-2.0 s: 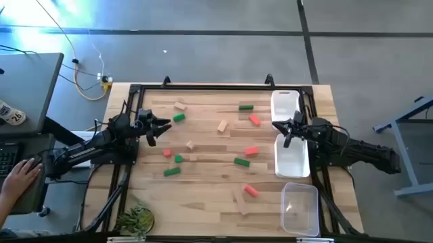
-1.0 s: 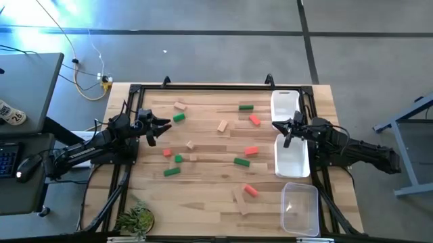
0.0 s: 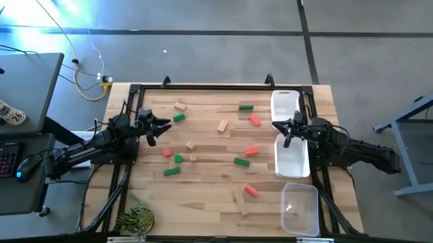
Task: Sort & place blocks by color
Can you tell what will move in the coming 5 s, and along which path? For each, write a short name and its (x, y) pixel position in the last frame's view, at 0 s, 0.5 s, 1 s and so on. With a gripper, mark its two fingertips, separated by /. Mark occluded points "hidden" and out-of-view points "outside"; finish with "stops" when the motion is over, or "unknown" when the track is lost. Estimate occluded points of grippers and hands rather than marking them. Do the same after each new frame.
robot's left gripper: (171, 121)/(172, 126) (171, 121)/(172, 126) (171, 121)/(172, 126) (171, 121)/(172, 126) (171, 121)/(172, 126) (171, 121)/(172, 126) (171, 121)/(172, 126) (171, 121)/(172, 128) (169, 117)/(169, 126) (172, 115)/(174, 123) (180, 112)/(183, 119)

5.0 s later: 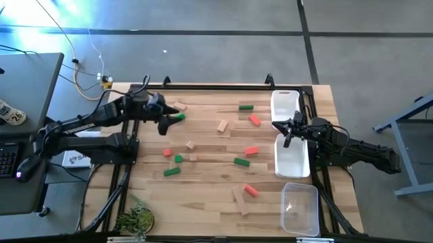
robot's left gripper: (180, 112)/(183, 119) (191, 116)/(193, 122) (195, 116)/(196, 121) (187, 119)/(193, 126) (189, 128)/(196, 135) (189, 135)/(196, 141) (188, 139)/(195, 145) (187, 140)/(194, 147) (187, 138)/(193, 144) (187, 144)/(192, 150) (189, 145)/(192, 148)

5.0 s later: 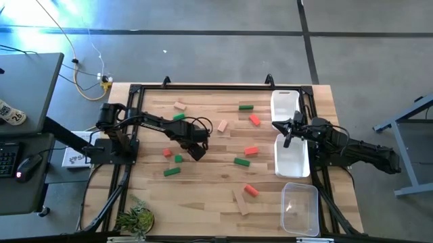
small plain wooden block: hidden hidden hidden hidden (240, 151) (240, 151) (241, 150) (248, 141) (250, 135) stops
robot's left gripper: (189, 145)/(192, 148) (197, 150)/(200, 153) (224, 153)/(227, 157) (235, 155)/(237, 158) (240, 152)/(241, 156) (239, 154)/(239, 158) (239, 154)/(239, 158) (250, 142)/(251, 145) (251, 139)/(252, 141) stops
robot's right gripper: (272, 123)/(272, 123) (272, 123)/(272, 123) (272, 123)/(272, 123) (272, 122)/(272, 122) (273, 119)/(273, 119) (274, 118)/(274, 118) (273, 119)/(273, 119) (272, 124)/(272, 124) (281, 119)/(280, 119) (288, 116)/(284, 115) (290, 112)/(285, 110)

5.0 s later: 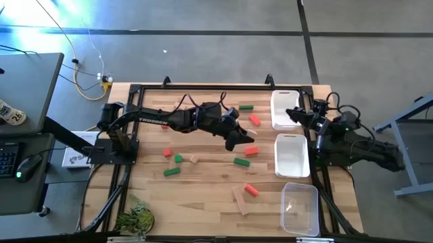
robot's left gripper: (253, 137)/(254, 140) (252, 139)/(252, 141) (250, 136)/(249, 139) (249, 130)/(249, 133) (250, 125)/(250, 128) (250, 125)/(250, 127) (250, 124)/(250, 126) (250, 124)/(250, 127) (250, 124)/(250, 127) (250, 125)/(250, 128) (249, 127)/(249, 131)
robot's right gripper: (290, 112)/(285, 110) (269, 120)/(265, 117) (249, 121)/(249, 119) (244, 122)/(244, 120) (244, 122)/(244, 120) (244, 123)/(244, 121) stops

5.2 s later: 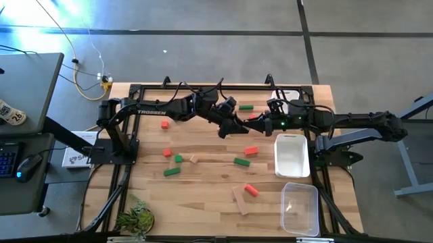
robot's left gripper: (249, 127)/(249, 131) (248, 127)/(248, 132) (246, 129)/(245, 134) (240, 131)/(241, 135) (237, 132)/(238, 137) (237, 121)/(240, 127) (236, 116)/(240, 122) (235, 113)/(240, 118) (235, 112)/(240, 117) (230, 116)/(235, 121) (227, 117)/(232, 124)
robot's right gripper: (244, 125)/(244, 123) (244, 126)/(245, 125) (244, 128)/(245, 126) (245, 128)/(246, 127) (250, 128)/(253, 127) (258, 128)/(262, 127) (267, 120)/(271, 119) (277, 116)/(281, 115) (281, 114)/(285, 113) (280, 117)/(285, 116) (283, 116)/(288, 114)

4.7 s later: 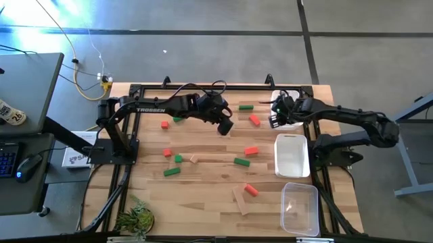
short green block: (179, 117) (179, 117) (179, 117) (179, 117) (179, 117) (179, 117) (179, 117) (182, 120) (186, 123) hidden (217, 132)
robot's left gripper: (227, 117)/(233, 124) (225, 119)/(230, 126) (203, 122)/(208, 129) (186, 113)/(191, 121) (180, 106)/(186, 113) (179, 111)/(183, 118) (177, 114)/(181, 121) (178, 118)/(180, 122) (186, 122)/(188, 125) (196, 123)/(197, 127) (211, 131)/(211, 134)
robot's right gripper: (281, 118)/(286, 116) (283, 115)/(290, 113) (277, 116)/(285, 114) (272, 101)/(280, 98) (273, 92)/(281, 88) (274, 92)/(282, 89) (274, 92)/(282, 89) (273, 93)/(281, 90) (265, 104)/(272, 101) (254, 113)/(259, 110) (252, 128)/(255, 123)

